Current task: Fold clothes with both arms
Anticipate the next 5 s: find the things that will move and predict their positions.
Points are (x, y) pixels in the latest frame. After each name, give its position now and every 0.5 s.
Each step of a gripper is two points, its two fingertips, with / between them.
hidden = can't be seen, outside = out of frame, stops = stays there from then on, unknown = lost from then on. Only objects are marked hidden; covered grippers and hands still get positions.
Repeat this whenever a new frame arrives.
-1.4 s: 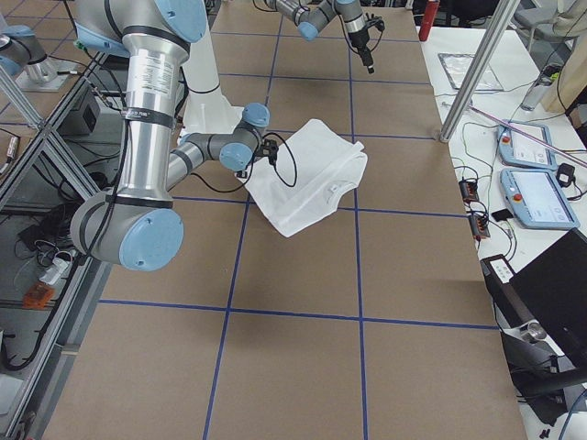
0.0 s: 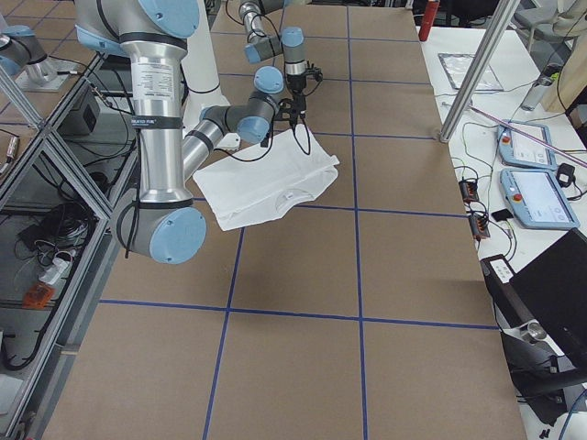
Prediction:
white shirt: (268, 179) (268, 179) (268, 179) (268, 179) (291, 166) (315, 154) (334, 144) (339, 143) (344, 142) stops
robot's left gripper: (300, 110)/(304, 118) (294, 125)/(298, 134) (297, 128)/(300, 135) (300, 132)/(301, 132) (323, 118)/(324, 118) (350, 102)/(351, 102) (373, 110)/(373, 110) (388, 111)/(389, 111) (393, 108)/(394, 109) (390, 90)/(395, 96) (366, 65)/(370, 72)
robot's right gripper: (265, 124)/(263, 145) (281, 120)/(279, 143) (284, 121)/(281, 143) (286, 121)/(284, 144) (288, 123)/(286, 145) (292, 124)/(289, 146) (294, 125)/(291, 148) (297, 124)/(295, 146) (298, 123)/(296, 144) (299, 125)/(298, 146) (298, 128)/(301, 145)

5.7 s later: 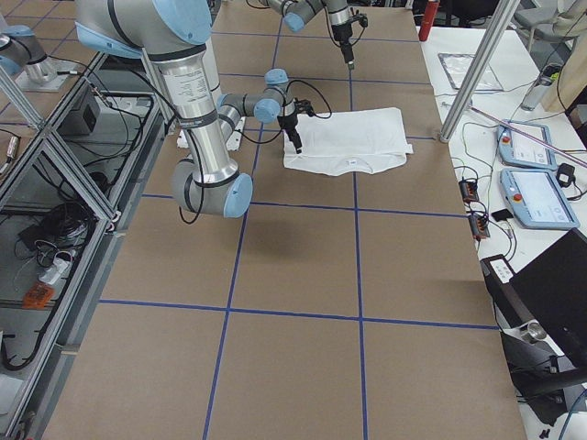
robot's left gripper: (348, 64)/(351, 71) (343, 70)/(347, 76) (341, 72)/(345, 78) (339, 74)/(343, 80) (339, 75)/(343, 81) (328, 84)/(332, 90) (296, 104)/(303, 111) (284, 111)/(292, 119) (284, 115)/(292, 123) (285, 119)/(289, 122) (289, 119)/(289, 119)
robot's right gripper: (292, 141)/(299, 153) (291, 146)/(298, 157) (292, 150)/(301, 160) (298, 160)/(308, 170) (305, 172)/(316, 183) (310, 153)/(321, 165) (307, 140)/(315, 155) stops

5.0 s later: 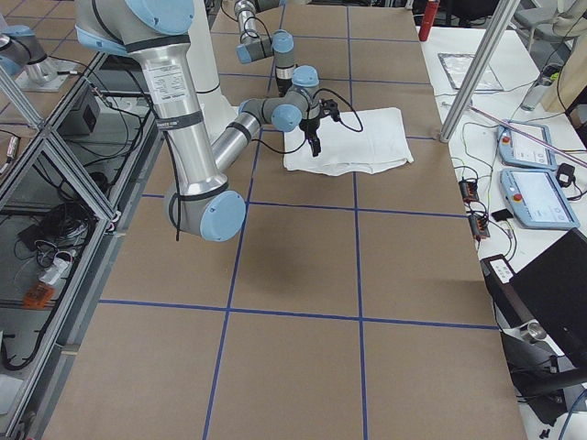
white shirt: (347, 141) (347, 141) (347, 141) (347, 141) (347, 141) (347, 141) (348, 142) (348, 142) (344, 141) (331, 138) (318, 135)
robot's left gripper: (289, 119)/(290, 119) (292, 115)/(293, 115) (293, 115)/(293, 115) (293, 115)/(293, 115) (293, 115)/(293, 115) (293, 115)/(293, 115) (293, 115)/(293, 115) (293, 115)/(293, 115) (293, 114)/(293, 114) (283, 100)/(284, 101) (263, 90)/(263, 90)
robot's right gripper: (308, 139)/(315, 156) (299, 132)/(297, 149) (294, 139)/(285, 154) (293, 149)/(282, 162) (295, 151)/(283, 163) (296, 152)/(285, 164) (295, 153)/(285, 164) (292, 156)/(289, 158) (292, 145)/(290, 147) (280, 131)/(279, 132) (263, 117)/(262, 119)

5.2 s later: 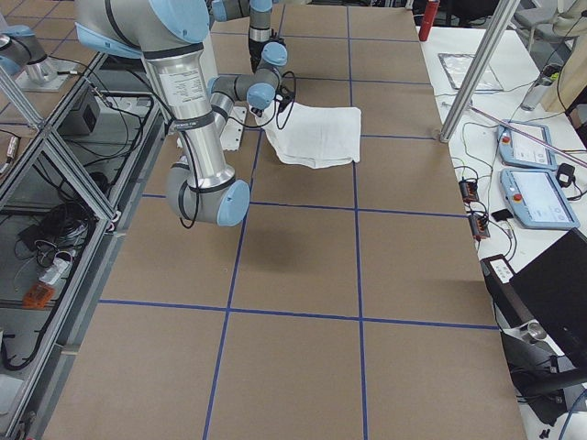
white shirt: (314, 134) (317, 135) (320, 136) (324, 136) (328, 136) stops
robot's left gripper: (258, 87)/(258, 87) (272, 81)/(272, 81) (301, 80)/(301, 80) (315, 82)/(316, 82) (322, 85)/(322, 86) (331, 90)/(331, 91) (337, 100)/(337, 100) (339, 101)/(339, 101) (340, 100)/(341, 101) (348, 85)/(358, 89) (344, 70)/(353, 76)
robot's right gripper: (260, 114)/(259, 116) (273, 114)/(271, 116) (297, 114)/(296, 117) (316, 118)/(315, 120) (326, 118)/(325, 120) (335, 121)/(334, 123) (342, 130)/(341, 132) (342, 136)/(341, 137) (344, 131)/(340, 137) (352, 118)/(342, 134) (334, 116)/(327, 132)

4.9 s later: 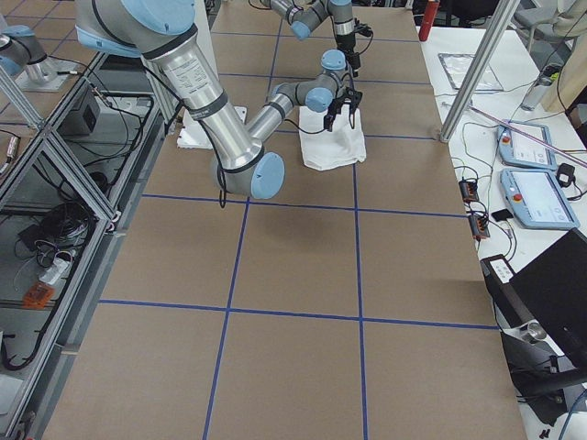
robot's left gripper: (346, 73)/(355, 78) (343, 67)/(351, 74) (343, 67)/(351, 73) (343, 66)/(351, 73) (352, 54)/(357, 62) (361, 11)/(359, 21) outside/(347, 4) outside/(344, 5) outside/(331, 5) outside outside/(321, 1)
robot's right gripper: (338, 115)/(330, 131) (330, 119)/(328, 134) (343, 124)/(343, 138) (366, 129)/(368, 143) (385, 133)/(391, 148) (398, 168)/(409, 187) (370, 221)/(381, 245) (358, 235)/(367, 261) (351, 240)/(352, 269) (346, 249)/(344, 279) (338, 261)/(335, 292)

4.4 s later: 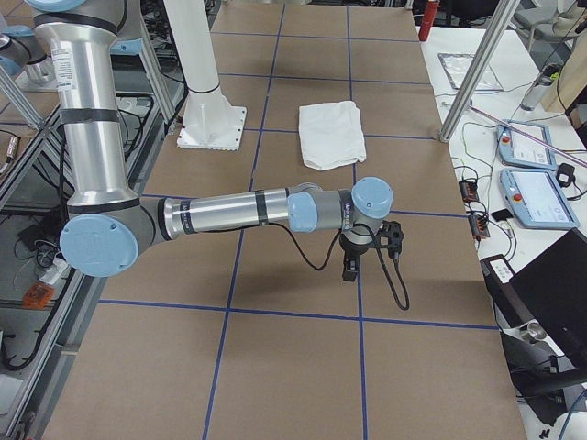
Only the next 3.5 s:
robot's right gripper: (347, 246)/(346, 276) (338, 258)/(336, 288) (339, 270)/(338, 302) (334, 277)/(334, 309) (331, 279)/(330, 312) stops

